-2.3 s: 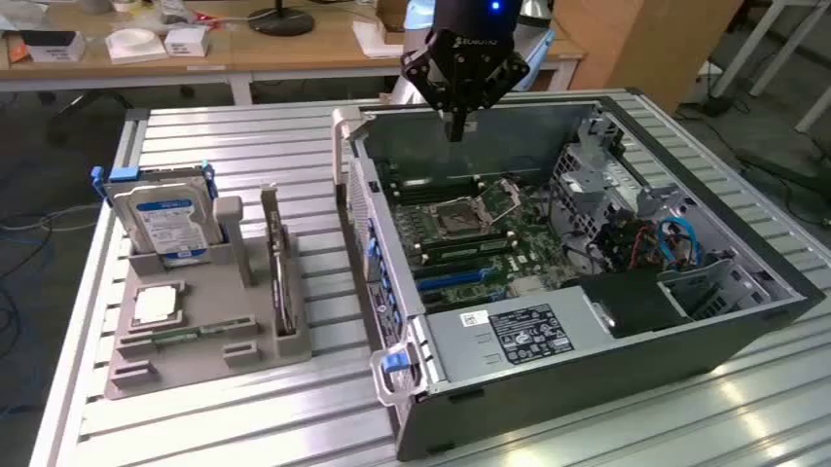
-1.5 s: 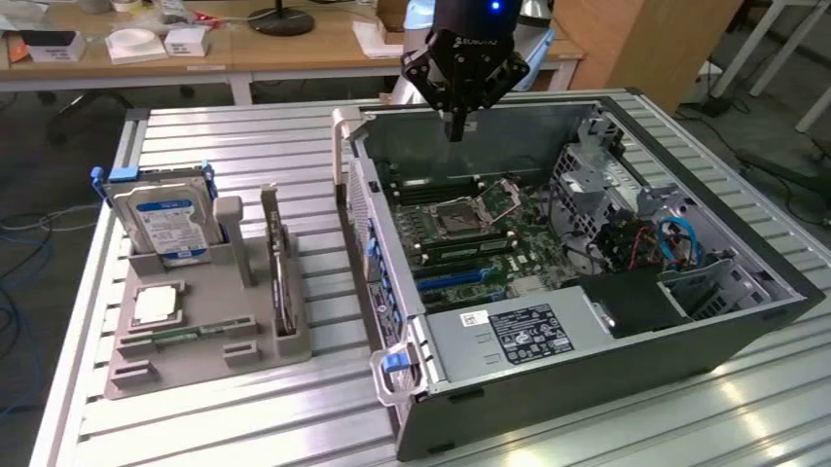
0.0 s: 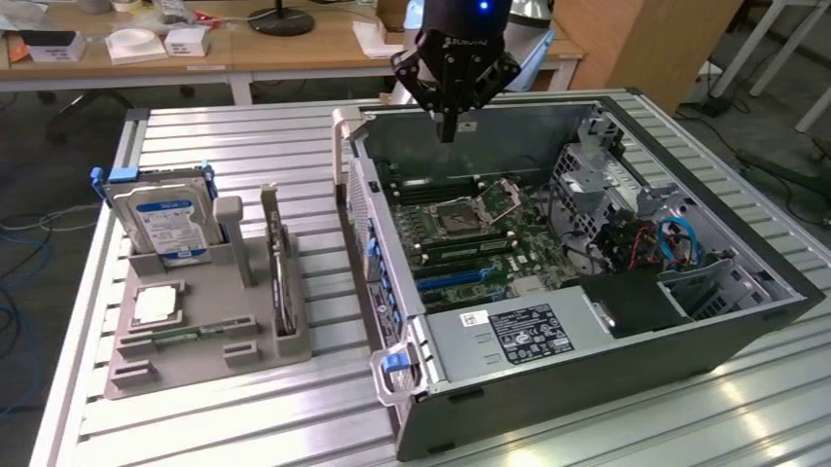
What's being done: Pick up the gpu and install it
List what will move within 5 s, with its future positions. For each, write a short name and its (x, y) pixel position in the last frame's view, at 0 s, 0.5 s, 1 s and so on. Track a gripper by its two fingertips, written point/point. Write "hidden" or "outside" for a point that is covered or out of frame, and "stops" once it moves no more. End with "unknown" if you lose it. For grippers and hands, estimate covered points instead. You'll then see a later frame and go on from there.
gripper: (443, 140)/(443, 140) (439, 140)/(439, 140) (433, 141)/(433, 141) (428, 141)/(428, 142) (423, 142)/(422, 142) (417, 143)/(416, 143) (411, 144)/(411, 144) (405, 144)/(404, 144) (399, 145)/(399, 145) (394, 146)/(394, 146) (389, 146)/(389, 146)

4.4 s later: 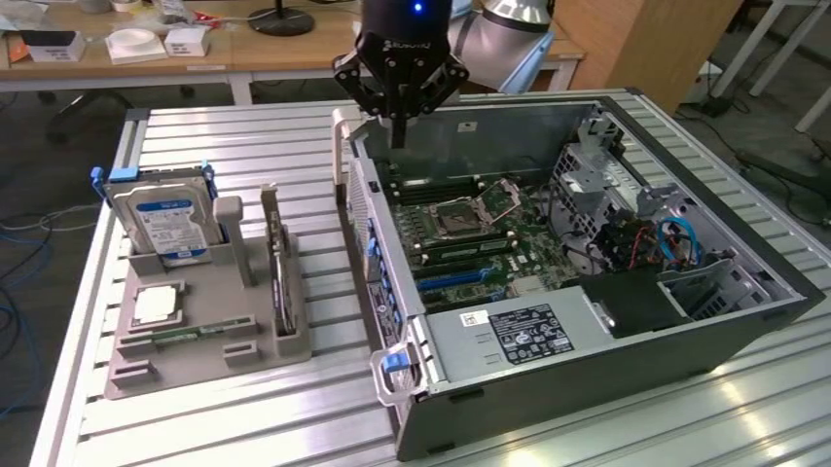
gripper: (395, 146)/(395, 146) (390, 146)/(390, 146) (385, 147)/(385, 147) (380, 148)/(379, 148) (374, 149)/(373, 149) (368, 149)/(367, 149) (362, 150)/(362, 150) (356, 151)/(355, 151) (348, 152)/(348, 152) (341, 153)/(341, 153) (334, 154)/(334, 154)

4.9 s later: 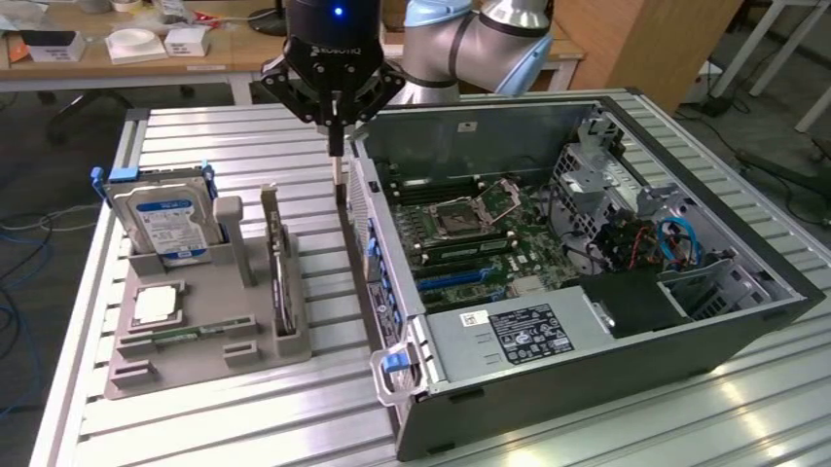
gripper: (335, 154)/(335, 154) (328, 155)/(328, 155) (321, 156)/(321, 156) (314, 157)/(314, 157) (305, 158)/(305, 158) (296, 160)/(296, 160) (287, 161)/(287, 161) (278, 162)/(278, 162) (269, 164)/(269, 164) (260, 165)/(260, 165) (251, 166)/(251, 166)

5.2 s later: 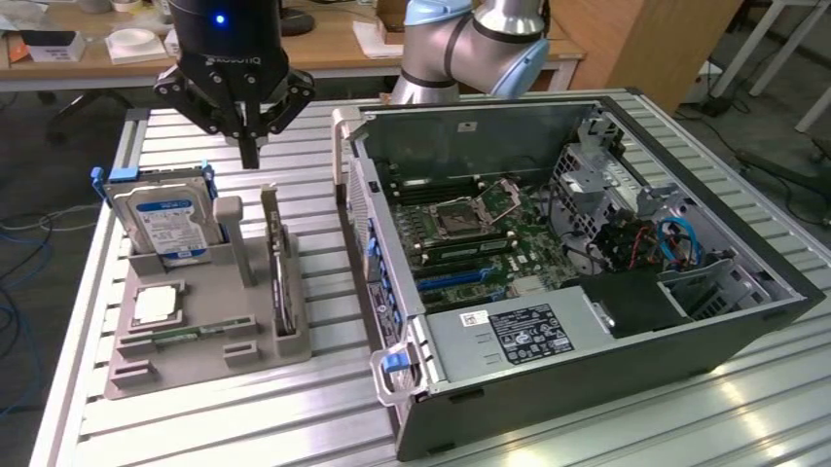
gripper: (251, 166)/(251, 166) (251, 166)/(251, 166) (251, 166)/(251, 166) (255, 167)/(247, 167) (267, 166)/(234, 166) (274, 165)/(227, 165) (273, 165)/(226, 166) (271, 165)/(225, 168) (268, 168)/(221, 171) stops

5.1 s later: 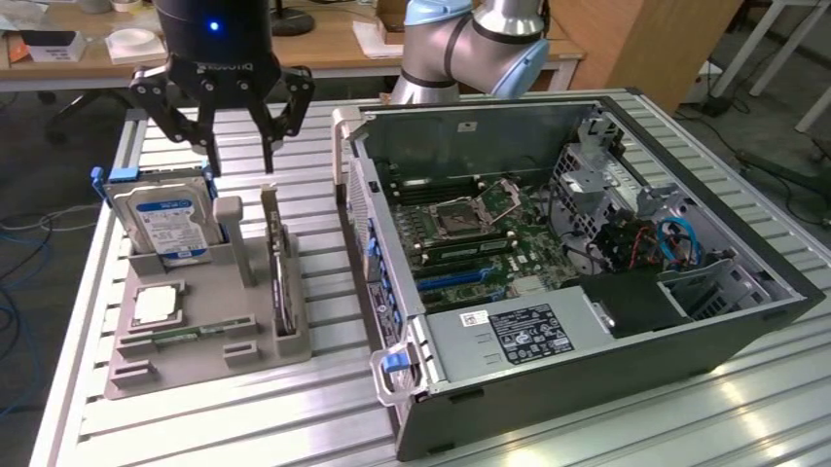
gripper: (266, 171)/(219, 174) (266, 173)/(219, 177) (265, 176)/(219, 179) (265, 179)/(219, 182) (266, 181)/(219, 184) (266, 183)/(219, 186) (266, 185)/(220, 188) (267, 188)/(220, 191) (267, 191)/(221, 195) stops

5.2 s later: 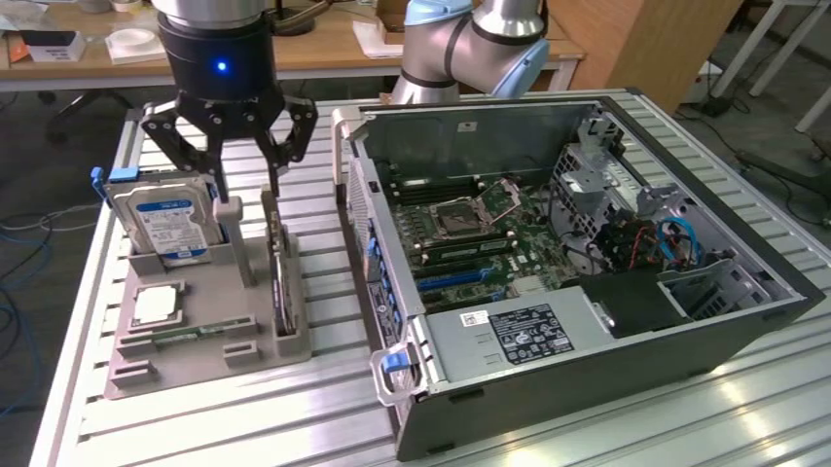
gripper: (272, 195)/(227, 200) (273, 201)/(228, 206) (274, 204)/(229, 209) (274, 206)/(229, 211) (274, 208)/(230, 213) (275, 210)/(230, 214) (275, 212)/(231, 216) (275, 214)/(231, 218) (276, 216)/(232, 221) (277, 221)/(233, 225) (280, 224)/(236, 228)

